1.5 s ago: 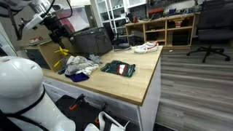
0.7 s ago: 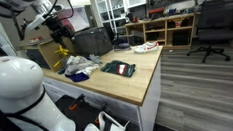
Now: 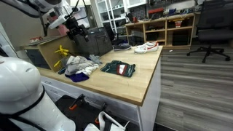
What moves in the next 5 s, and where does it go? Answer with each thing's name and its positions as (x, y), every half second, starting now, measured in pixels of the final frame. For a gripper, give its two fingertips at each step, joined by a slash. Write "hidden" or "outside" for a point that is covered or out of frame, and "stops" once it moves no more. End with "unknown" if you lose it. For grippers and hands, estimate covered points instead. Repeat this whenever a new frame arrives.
gripper: (88, 42)/(79, 45) (97, 40)/(89, 42) (104, 42)/(96, 44) (108, 49)/(101, 50) (109, 54)/(103, 55) (110, 57)/(104, 58) (111, 60)/(105, 61) (112, 61)/(106, 62) (112, 62)/(106, 63) (113, 63)/(107, 64) (112, 65)/(108, 65)

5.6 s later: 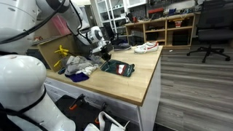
dark green cloth: (118, 68) (113, 63) (110, 60) (112, 62) (115, 64) (116, 66) stops
gripper: (109, 64)/(109, 64) (106, 54)/(106, 54) (105, 49)/(104, 49) (109, 51)/(109, 51) (116, 55)/(116, 55) (120, 59)/(116, 59) (118, 56)/(112, 55) (120, 57)/(115, 56) (121, 60)/(118, 58) (120, 63)/(117, 61) (119, 64)/(117, 63)

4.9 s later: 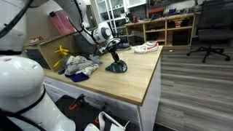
gripper: (119, 64)/(117, 62) (119, 64)/(118, 63) (113, 64)/(113, 64) (109, 67)/(108, 67) (109, 63)/(105, 64) (117, 58)/(112, 57) (125, 60)/(121, 58) (126, 63)/(122, 60) (124, 63)/(123, 62) (123, 62)/(123, 62) (127, 54)/(127, 54)

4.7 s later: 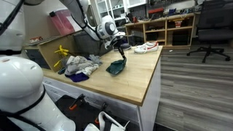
dark green cloth: (117, 67) (121, 66) (123, 66) stops
gripper: (124, 58)/(124, 58) (130, 53)/(130, 53) (131, 54)/(131, 52) (123, 53)/(123, 49) (114, 56)/(113, 52) (116, 55)/(115, 52) (119, 55)/(119, 52) (123, 57)/(123, 54) (123, 59)/(124, 56) (123, 61)/(125, 58) (124, 63)/(126, 61)

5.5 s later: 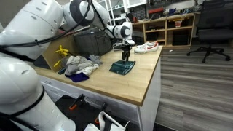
dark green cloth: (123, 67) (123, 67) (121, 65) (119, 60) (118, 58) (119, 59) (118, 59) (114, 62) (111, 63) (109, 64) (107, 68)
gripper: (124, 64)/(127, 61) (123, 65)/(126, 64) (122, 65)/(123, 64) (118, 56)/(118, 56) (116, 54)/(116, 54) (117, 55)/(117, 54) (115, 56)/(115, 55) (111, 60)/(111, 60) (109, 60)/(108, 60) (109, 59)/(108, 59) (106, 63)/(105, 63)

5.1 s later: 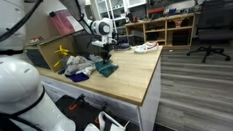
dark green cloth: (106, 68) (105, 70) (103, 72) (102, 74) stops
gripper: (105, 64)/(104, 64) (102, 65)/(101, 64) (104, 64)/(99, 61) (104, 60)/(97, 57) (104, 60)/(97, 59) (103, 64)/(100, 64) (102, 68)/(102, 68) (104, 69)/(104, 69) (109, 70)/(109, 70) (110, 72)/(110, 72) (112, 71)/(112, 71)

